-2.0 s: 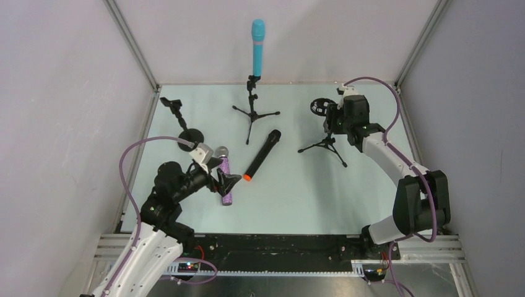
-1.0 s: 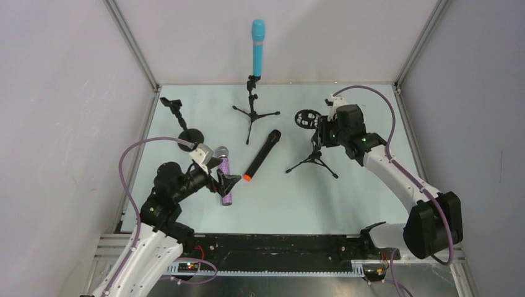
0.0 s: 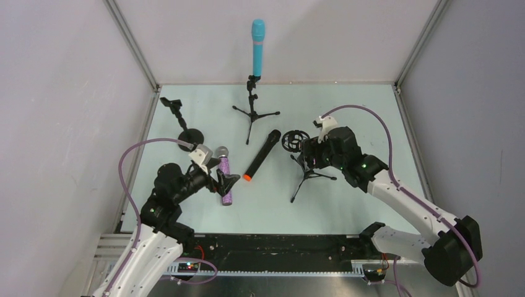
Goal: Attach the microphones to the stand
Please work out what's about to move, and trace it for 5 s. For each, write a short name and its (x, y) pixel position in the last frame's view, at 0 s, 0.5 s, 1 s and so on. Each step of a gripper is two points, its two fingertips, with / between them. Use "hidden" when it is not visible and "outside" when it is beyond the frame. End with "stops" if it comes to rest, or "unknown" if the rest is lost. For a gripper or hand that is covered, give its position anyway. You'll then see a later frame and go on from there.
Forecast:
purple glitter microphone: (225, 176) (225, 176) (225, 176) (225, 176) (225, 176) (225, 176) (225, 176) (223, 175) (220, 162) (231, 153) (251, 153)
robot's left gripper: (222, 161)/(239, 175) (218, 160)/(237, 171) (214, 164)/(234, 167) (213, 173)/(234, 169) (213, 165)/(234, 160) (211, 171)/(232, 167) (215, 168)/(232, 164) (219, 165)/(228, 164) (216, 151)/(225, 151) (225, 130)/(234, 130) (253, 137)/(258, 138)
robot's right gripper: (298, 159)/(317, 152) (299, 158)/(320, 150) (309, 158)/(330, 150) (312, 159)/(332, 153) (313, 160)/(333, 154) (313, 161)/(333, 155) (314, 160)/(334, 155) (315, 160)/(334, 155) (314, 158)/(332, 153) (312, 157)/(330, 151) (306, 161)/(320, 153)

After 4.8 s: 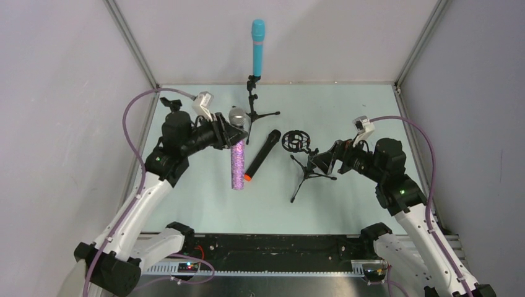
purple glitter microphone: (238, 148) (268, 160) (282, 163) (287, 164) (287, 165) (288, 166) (292, 165) (296, 162) (294, 152) (291, 140) (292, 129)
robot's left gripper: (240, 132)/(247, 133) (275, 143)/(279, 146) (294, 147)/(297, 151) (298, 147)/(300, 151) (299, 148)/(301, 152) (296, 143)/(302, 152) (266, 123)/(279, 137) (237, 142)/(258, 148) (230, 169)/(252, 169) (219, 166)/(241, 162) (220, 165)/(242, 162)
robot's right gripper: (311, 157)/(328, 151) (294, 170)/(305, 159) (290, 175)/(294, 162) (280, 173)/(282, 164) (277, 171)/(278, 166) (278, 172)/(279, 167) (282, 171)/(285, 166) (285, 167)/(289, 162) (286, 164)/(291, 158) (280, 147)/(287, 140) (279, 125)/(287, 118)

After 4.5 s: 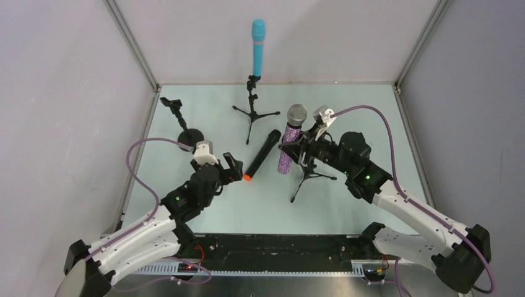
purple glitter microphone: (290, 139) (292, 128) (293, 118) (294, 107) (295, 110) (295, 116) (295, 121) (295, 126) (295, 134) (295, 139) (295, 139)
robot's left gripper: (219, 166)/(241, 162) (220, 165)/(243, 161) (223, 163)/(246, 161) (226, 159)/(249, 158) (226, 158)/(249, 157) (226, 157)/(249, 157) (226, 155)/(249, 154) stops
robot's right gripper: (279, 144)/(286, 138) (279, 123)/(287, 115) (284, 105)/(294, 98) (286, 110)/(295, 103) (287, 114)/(296, 109) (287, 118)/(296, 113) (287, 125)/(296, 119) (287, 131)/(296, 126) (285, 133)/(297, 126) (283, 130)/(301, 119) (286, 127)/(305, 115)

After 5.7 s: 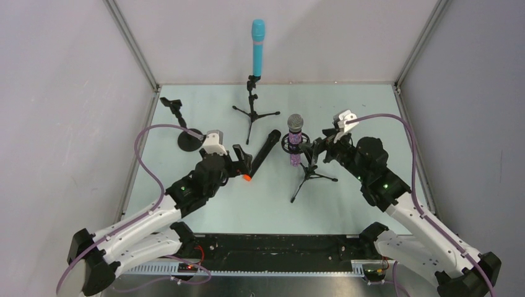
black tripod stand with ring shock mount: (307, 162) (307, 162) (307, 162) (306, 162) (307, 162) (310, 153) (321, 135) (349, 128) (371, 131) (377, 137) (377, 144)
purple glitter microphone: (295, 139) (295, 139) (295, 139) (295, 138) (296, 135) (304, 122) (319, 101) (349, 89) (377, 86) (391, 92) (394, 102)
robot's right gripper: (300, 144)/(322, 131) (302, 164)/(322, 151) (297, 158)/(314, 149) (301, 152)/(308, 148) (302, 150)/(310, 145) (310, 136)/(319, 132) (324, 116)/(334, 112) (350, 102)/(361, 100) (377, 96)/(389, 96) (391, 99)/(402, 101) (392, 110)/(403, 113)

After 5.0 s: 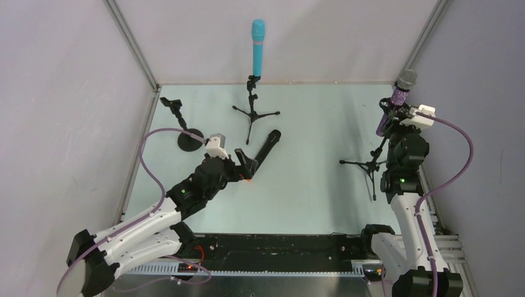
black tripod stand with ring shock mount: (377, 144) (378, 147) (375, 158) stops
purple glitter microphone: (395, 103) (399, 108) (390, 129) (387, 134) stops
robot's left gripper: (236, 163)/(256, 161) (235, 163)/(256, 161) (235, 163)/(255, 162) (234, 163)/(254, 161) (234, 162)/(254, 161) (228, 162)/(249, 159) (227, 166)/(249, 163) (230, 164)/(252, 163) (232, 129)/(255, 125) (192, 96)/(217, 87) (146, 115)/(171, 101)
robot's right gripper: (392, 111)/(403, 114) (394, 119)/(405, 122) (384, 138)/(393, 142) (381, 146)/(391, 150) (375, 139)/(399, 149) (388, 126)/(414, 139) (376, 115)/(404, 123) (325, 127)/(349, 125) (303, 146)/(324, 143) (297, 149)/(317, 146) (293, 151)/(313, 147)

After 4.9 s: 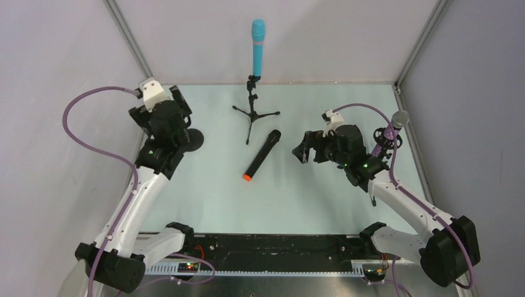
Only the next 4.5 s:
black round-base microphone stand: (185, 128) (185, 128) (185, 128) (185, 128) (186, 126) (193, 120) (212, 113) (252, 133) (285, 156) (286, 167)
robot's left gripper: (148, 113)/(173, 99) (149, 123)/(168, 106) (159, 115)/(175, 97) (169, 104)/(178, 95) (173, 102)/(174, 101) (177, 98)/(178, 97) (199, 88)/(201, 88) (251, 110)/(253, 111) (295, 137)/(296, 139) (303, 157)/(304, 160)
robot's right gripper: (293, 151)/(313, 147) (291, 153)/(310, 149) (288, 156)/(307, 151) (288, 156)/(306, 152) (287, 157)/(306, 152) (287, 157)/(305, 153) (291, 152)/(310, 147) (307, 144)/(327, 140) (320, 141)/(341, 140) (324, 140)/(345, 140)

